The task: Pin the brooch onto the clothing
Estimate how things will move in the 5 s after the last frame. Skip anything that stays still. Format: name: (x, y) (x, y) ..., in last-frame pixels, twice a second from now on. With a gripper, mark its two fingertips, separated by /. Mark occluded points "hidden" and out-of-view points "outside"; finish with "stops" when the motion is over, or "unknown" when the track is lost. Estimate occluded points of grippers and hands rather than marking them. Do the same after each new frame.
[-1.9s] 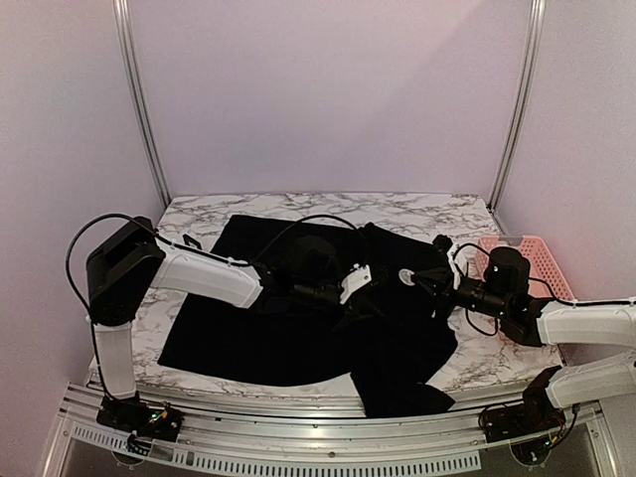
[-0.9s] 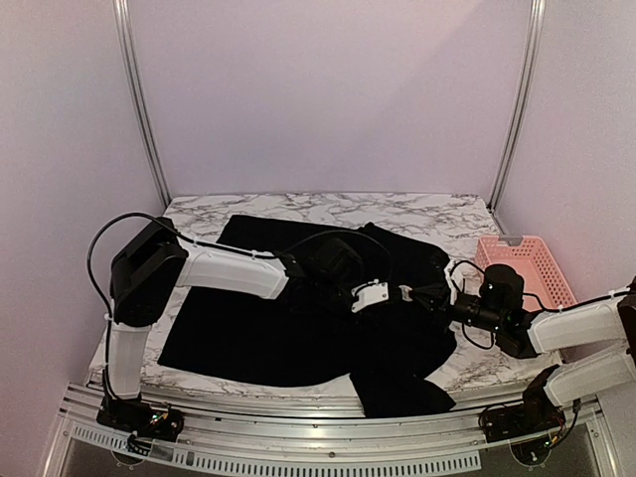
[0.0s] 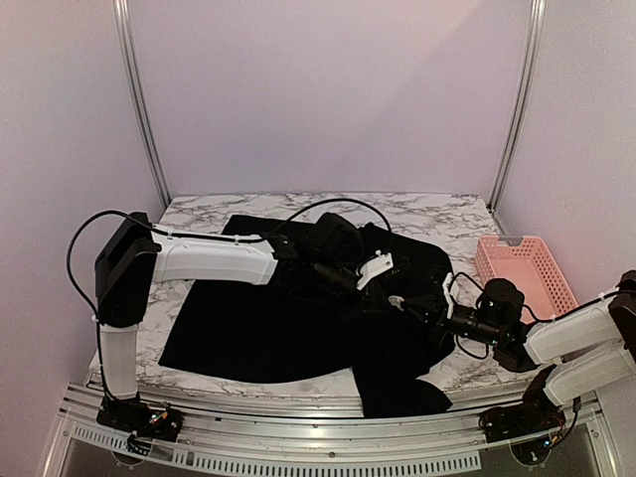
robot's left gripper: (391, 311)/(391, 311) (392, 310)/(392, 310) (392, 311)/(392, 311) (393, 311)/(393, 312) (374, 293)/(374, 318) (375, 301)/(374, 315) (384, 300)/(384, 303) (381, 306)/(381, 311) (379, 312)/(379, 312) stops
robot's right gripper: (402, 303)/(402, 303) (403, 307)/(403, 307) (402, 306)/(402, 306) (404, 303)/(404, 303) (401, 309)/(401, 309) (397, 306)/(397, 306) (396, 306)/(396, 306) (396, 306)/(396, 306) (392, 315)/(398, 298) (388, 331)/(393, 311) (385, 319)/(386, 312)

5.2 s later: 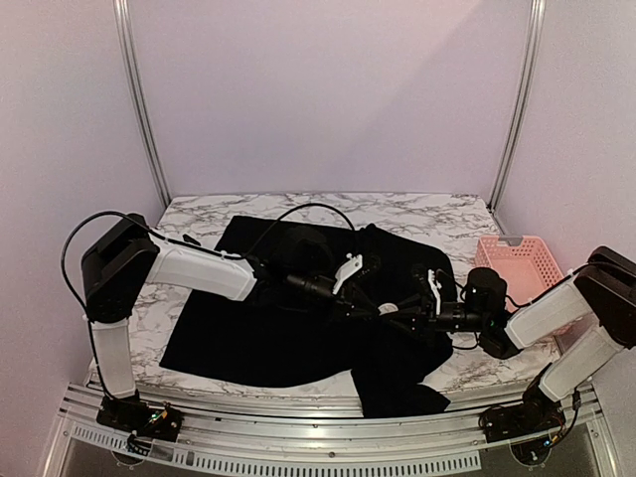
black T-shirt: (316, 308) (316, 308) (316, 308) (316, 308) (316, 308) (316, 309) (318, 308) (326, 305) (335, 300) stops
round orange brooch: (388, 310) (390, 309) (391, 307) (392, 308) (390, 313) (389, 328) (393, 336) (403, 318) (409, 300) (409, 301) (412, 305)
robot's left gripper: (379, 313)/(379, 313) (381, 312)/(381, 312) (382, 309)/(382, 309) (384, 312)/(384, 312) (380, 312)/(380, 312) (380, 325)/(372, 350) (332, 254)/(331, 285) (262, 248)/(270, 264) (241, 236)/(250, 254) (248, 191)/(264, 214) (166, 237)/(182, 252)
robot's right gripper: (384, 317)/(385, 312) (386, 315)/(386, 313) (387, 311)/(387, 309) (392, 312)/(393, 309) (397, 317)/(399, 305) (410, 263)/(422, 262) (426, 288)/(443, 289) (424, 243)/(439, 244) (427, 238)/(441, 236) (417, 316)/(429, 314) (431, 343)/(445, 345)

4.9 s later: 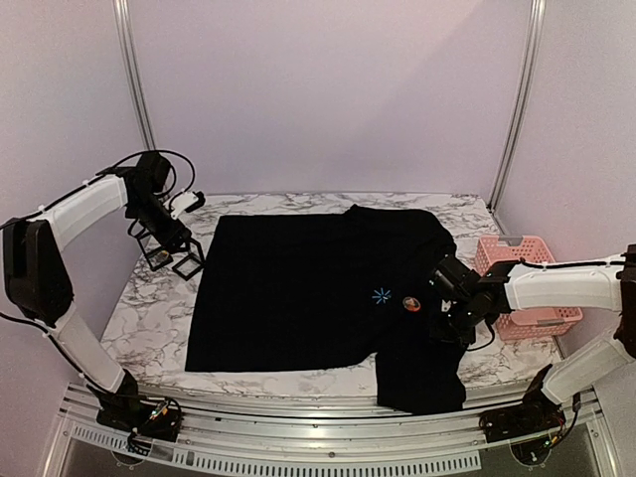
round white-backed brooch: (160, 257) hidden hidden hidden hidden hidden hidden hidden hidden hidden (263, 218)
robot's left gripper: (174, 233)/(189, 249) (159, 244)/(177, 254) (150, 252)/(172, 257) (154, 255)/(176, 259) (156, 254)/(171, 257) (160, 256)/(169, 258) (161, 255)/(169, 257) (163, 250)/(166, 251) (166, 242)/(166, 242) (184, 199)/(185, 199) (258, 226)/(258, 226)
robot's right gripper: (429, 343)/(442, 345) (453, 340)/(471, 343) (440, 324)/(457, 324) (437, 319)/(454, 319) (436, 321)/(454, 320) (437, 320)/(454, 319) (437, 321)/(454, 320) (436, 325)/(453, 323) (437, 323)/(454, 321) (423, 284)/(440, 282) (365, 225)/(374, 217)

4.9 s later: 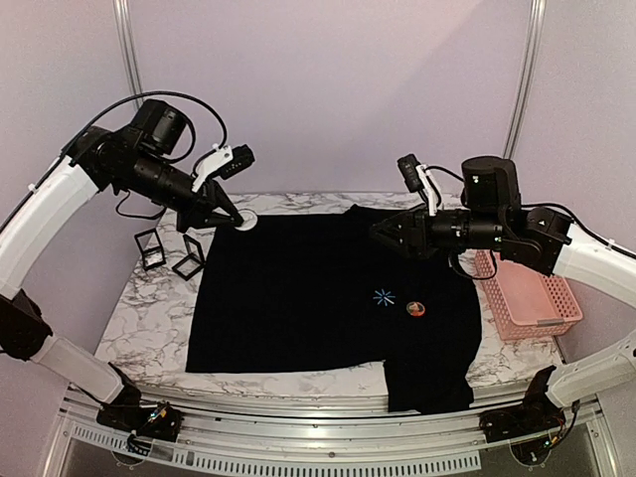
round white-backed brooch: (245, 220) (340, 210) (369, 202) (370, 206) (369, 214) (367, 237) (371, 241) stops
robot's left gripper: (242, 221)/(242, 222) (335, 212)/(335, 213) (365, 205)/(365, 205) (367, 208)/(367, 209) (366, 208)/(366, 224) (356, 228)/(357, 243) (360, 243)/(360, 244) (365, 238)/(366, 238) (365, 241)/(365, 241) (362, 241)/(362, 241) (361, 237)/(361, 237)
robot's right gripper: (370, 233)/(381, 227) (367, 226)/(366, 202) (365, 214)/(365, 212) (370, 221)/(370, 213) (371, 221)/(371, 220) (370, 243)/(370, 242) (371, 250)/(371, 245) (370, 248)/(371, 242) (371, 245)/(371, 244) (364, 245)/(365, 240) (391, 269)/(391, 243)

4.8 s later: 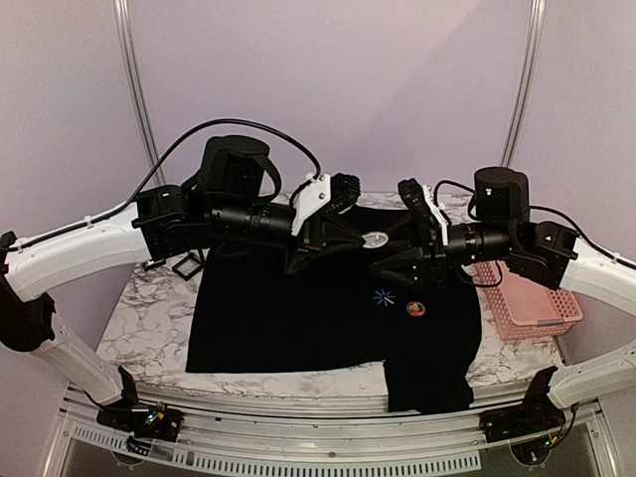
black T-shirt: (338, 300) (338, 300) (338, 300) (338, 300) (334, 300) (327, 301) (320, 302) stops
round orange brooch: (415, 309) (415, 309) (415, 309) (415, 309) (408, 311) (395, 315) (382, 319) (377, 321) (377, 320) (379, 319) (381, 313)
round white-backed brooch: (375, 240) (375, 239) (375, 238) (393, 223) (411, 232) (400, 246) (390, 261) (381, 267) (376, 269) (372, 275) (371, 279)
robot's left gripper: (363, 240)/(363, 240) (363, 240)/(363, 240) (366, 241)/(366, 241) (347, 218)/(361, 254) (276, 303)/(278, 329) (232, 289)/(223, 321) (342, 293)/(338, 318) (331, 308)/(333, 324) (333, 322)/(334, 334) (340, 321)/(340, 321) (354, 300)/(354, 300)
robot's right gripper: (371, 269)/(371, 244) (396, 243)/(398, 227) (382, 241)/(382, 239) (405, 223)/(405, 223) (418, 250)/(418, 250) (409, 258)/(409, 258) (392, 270)/(392, 270) (386, 272)/(386, 272) (381, 271)/(381, 271) (378, 278)/(378, 278) (374, 281)/(374, 281)

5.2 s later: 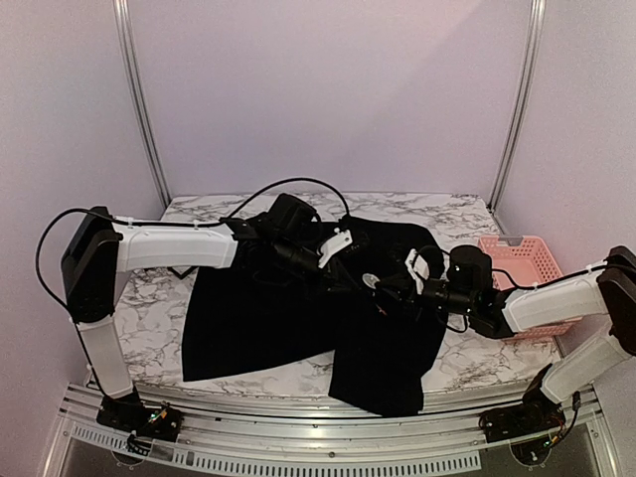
round white-backed brooch: (371, 281) (368, 283) (360, 289) (353, 293) (350, 293) (347, 285) (356, 281) (353, 287) (351, 288) stops
robot's left gripper: (356, 289)/(356, 289) (343, 292)/(345, 304) (337, 308)/(337, 308) (342, 301)/(342, 301) (344, 299)/(344, 299) (344, 298)/(344, 298) (343, 300)/(343, 300) (340, 295)/(343, 309) (338, 296)/(339, 301) (339, 300)/(339, 300) (340, 295)/(340, 295)
robot's right gripper: (376, 285)/(376, 284) (373, 286)/(373, 286) (365, 290)/(366, 290) (358, 296)/(358, 296) (354, 298)/(354, 298) (352, 288)/(352, 288) (363, 284)/(363, 284) (358, 289)/(358, 289) (355, 290)/(355, 290) stops

